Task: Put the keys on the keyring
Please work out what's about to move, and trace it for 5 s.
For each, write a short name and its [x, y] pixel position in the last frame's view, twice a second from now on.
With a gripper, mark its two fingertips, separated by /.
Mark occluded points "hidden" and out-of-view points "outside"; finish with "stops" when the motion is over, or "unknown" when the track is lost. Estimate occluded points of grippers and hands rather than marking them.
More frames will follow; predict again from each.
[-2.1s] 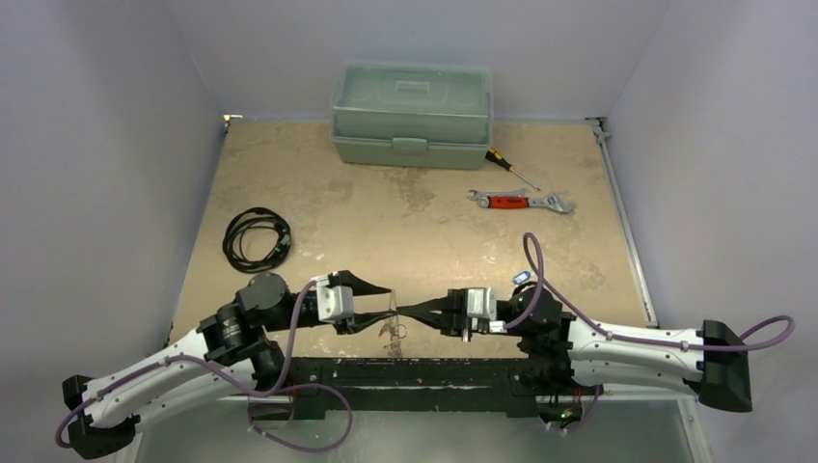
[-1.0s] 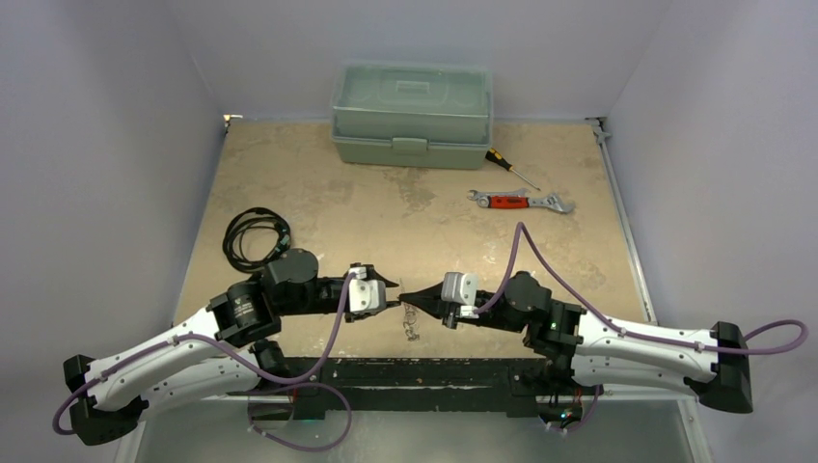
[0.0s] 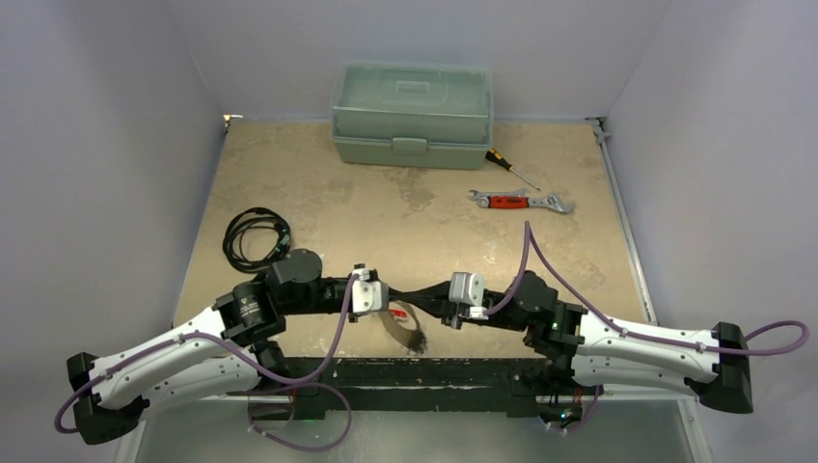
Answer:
key with red tag: [397, 313] [381, 305] hidden [380, 302] stops
robot's left gripper: [404, 294]/[404, 296] [392, 268]/[398, 290] [385, 259]/[401, 290] [390, 269]/[403, 298] [367, 243]/[386, 270] [358, 237]/[379, 263] stops
robot's right gripper: [397, 296]/[397, 296] [399, 279]/[424, 250] [424, 315]/[457, 306] [420, 335]/[442, 323] [406, 336]/[419, 310] [401, 339]/[395, 302] [423, 356]/[413, 332] [418, 352]/[412, 336] [412, 355]/[409, 347] [410, 348]/[408, 342] [409, 347]/[409, 347]

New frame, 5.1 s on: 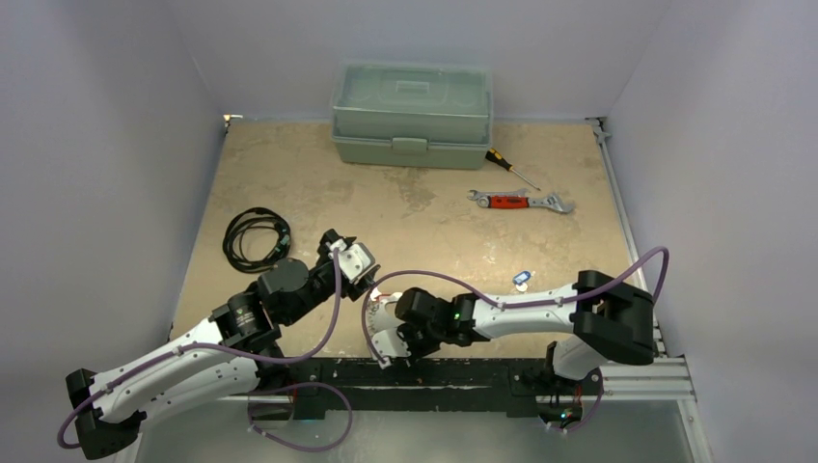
large metal keyring plate: [404, 322] [378, 325] [391, 312] [405, 326] [409, 320] [415, 320] [419, 314] [421, 313] [419, 313] [417, 323] [414, 321]
key with red tag: [380, 299] [362, 317] [378, 272] hidden [413, 329] [410, 342] hidden hidden hidden hidden [417, 339]
robot's left gripper: [358, 238]/[378, 264] [360, 242]/[378, 270] [384, 269]/[389, 302] [397, 296]/[396, 318] [410, 298]/[409, 314] [406, 296]/[404, 317] [405, 300]/[404, 315] [405, 303]/[404, 312] [408, 296]/[407, 310] [407, 304]/[407, 307] [402, 297]/[402, 299]
robot's right gripper: [408, 347]/[408, 347] [396, 327]/[396, 327] [401, 316]/[401, 316] [411, 309]/[411, 309] [411, 307]/[411, 307] [402, 308]/[402, 308] [396, 307]/[396, 307] [395, 305]/[395, 305] [396, 305]/[396, 305] [396, 302]/[396, 302] [445, 322]/[445, 274]

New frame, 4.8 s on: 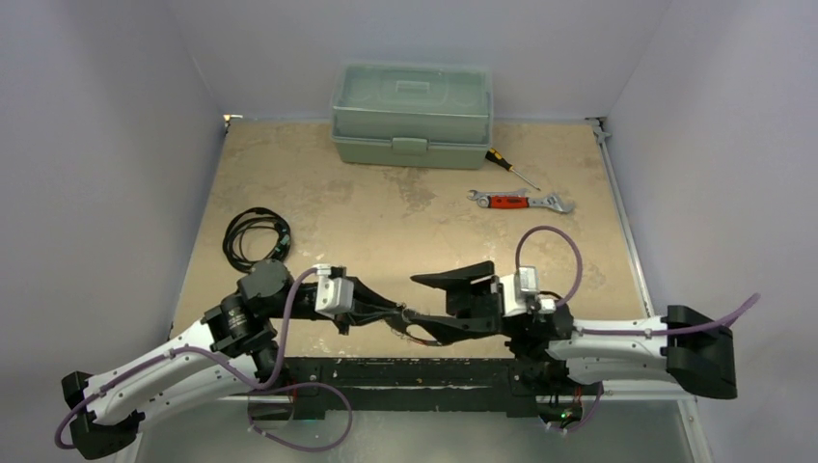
large metal keyring plate: [417, 329] [408, 306] [403, 308] [403, 312] [397, 310] [391, 307] stops
key with red tag: [428, 342] [396, 333] [383, 324] [388, 328] [383, 324] [371, 321] [371, 326] [368, 330] [366, 331] [360, 326] [357, 330]
robot's left gripper: [404, 307]/[404, 309] [399, 291]/[399, 294] [400, 299]/[400, 302] [400, 304]/[400, 307] [398, 300]/[398, 310] [388, 280]/[391, 305] [400, 289]/[401, 303] [402, 300]/[402, 304] [402, 302]/[402, 305] [404, 304]/[404, 307] [405, 297]/[405, 301]
robot's right gripper: [413, 316]/[414, 279] [440, 313]/[450, 262] [401, 320]/[402, 288] [400, 313]/[399, 302] [400, 304]/[400, 303] [408, 293]/[408, 292] [400, 296]/[400, 296] [396, 300]/[396, 300] [396, 310]/[398, 291] [406, 314]/[408, 287] [429, 260]/[455, 241]

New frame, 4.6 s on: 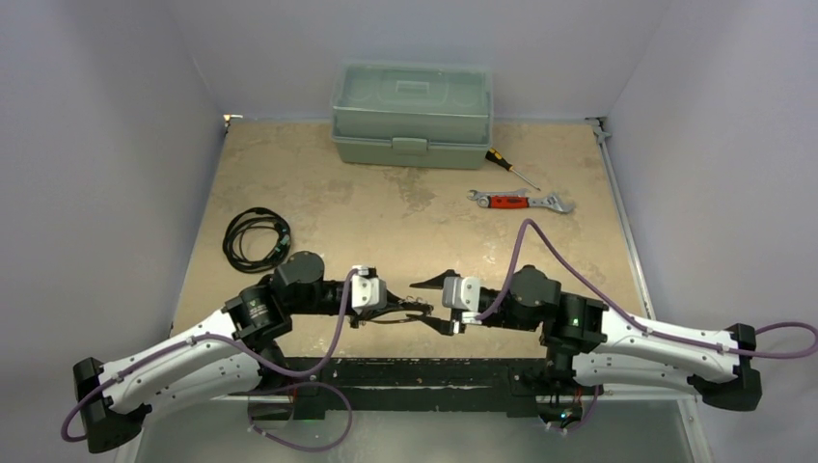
key with blue tag: hidden hidden hidden [520, 283] [519, 284] [511, 284] [491, 276] stops
robot's right gripper: [407, 312]/[410, 286] [445, 247]/[476, 238] [492, 248]/[515, 261] [520, 268]/[533, 281] [520, 273]/[527, 280] [518, 275]/[518, 275] [476, 266]/[476, 266] [444, 251]/[469, 253] [484, 262]/[505, 273] [488, 271]/[498, 278] [490, 269]/[490, 270]

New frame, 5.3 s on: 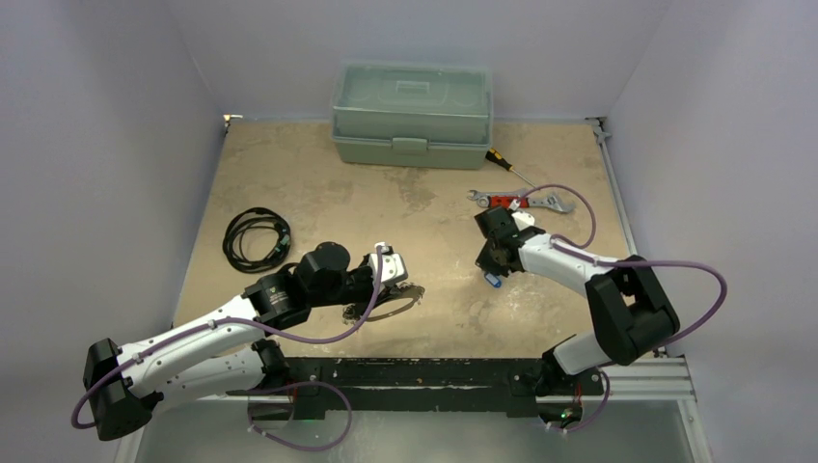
key with blue tag: [492, 278] [468, 268] [449, 271] [437, 282] [427, 291] [418, 300] [409, 304] [404, 300] stops
robot's right gripper: [485, 266]/[485, 266] [471, 256]/[471, 256] [446, 266]/[446, 266] [447, 262]/[447, 262] [436, 273]/[436, 273] [420, 295]/[420, 295] [407, 297]/[407, 297] [403, 289]/[403, 289] [403, 287]/[403, 287] [406, 283]/[406, 283] [409, 283]/[409, 283]

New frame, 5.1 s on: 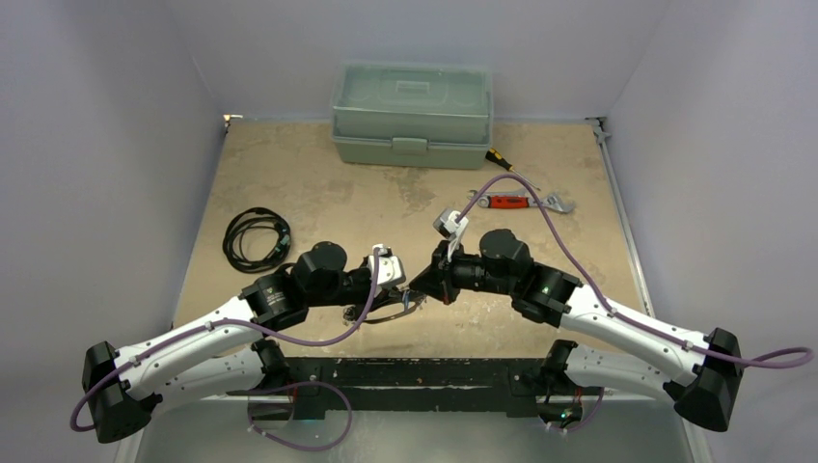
large metal keyring plate: [383, 304] [383, 305] [382, 306] [384, 306] [387, 307] [393, 307] [400, 304] [402, 306] [401, 310] stops
key with red tag: [354, 327] [359, 331] [358, 329] [359, 329] [358, 330] [364, 325] [375, 317] [378, 316] hidden hidden hidden
key with blue tag: [406, 298] [407, 302] [406, 308] [408, 311] [412, 313] [418, 311] stops
robot's right gripper: [410, 283]/[410, 283] [413, 290]/[423, 272] [404, 299]/[415, 269] [400, 302]/[408, 278] [402, 301]/[402, 300] [405, 296]/[405, 295] [413, 292]/[413, 290] [414, 292]/[415, 291] [412, 297]/[413, 296] stops

